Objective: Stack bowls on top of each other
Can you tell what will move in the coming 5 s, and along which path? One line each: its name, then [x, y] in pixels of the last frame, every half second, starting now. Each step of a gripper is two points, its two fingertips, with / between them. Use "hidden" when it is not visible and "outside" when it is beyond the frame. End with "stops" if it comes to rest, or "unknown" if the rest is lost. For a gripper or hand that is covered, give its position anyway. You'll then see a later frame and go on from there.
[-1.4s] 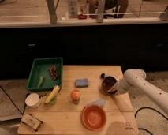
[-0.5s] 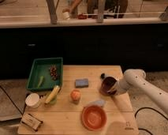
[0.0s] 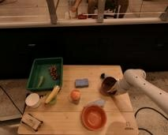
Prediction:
dark purple bowl: [109, 86] [109, 86] [108, 86] [107, 85] [106, 85] [105, 85] [104, 85] [103, 85] [101, 87] [99, 91] [97, 94]
robot's right gripper: [114, 95]/[113, 95] [117, 92]/[116, 92] [118, 89]/[117, 88] [117, 89]/[116, 88] [117, 89]/[116, 88] [116, 89]/[115, 88] [114, 90]/[113, 89] [111, 93]/[110, 92] [111, 98]/[110, 97] [109, 103]/[108, 102] [105, 106]/[104, 106]

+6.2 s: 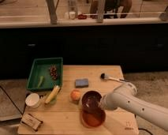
dark purple bowl: [92, 101] [92, 101] [92, 100] [93, 101] [94, 104] [94, 109] [95, 112] [96, 116] stops
robot's right gripper: [102, 108]/[101, 108] [102, 108]/[100, 107] [102, 107]/[101, 106] [103, 108]/[102, 107] [105, 111]/[104, 111] [108, 116]/[101, 113] [114, 120]/[97, 113] [115, 120]/[96, 112] [116, 119]/[97, 111] [117, 118]/[99, 109] [117, 118]/[98, 109]

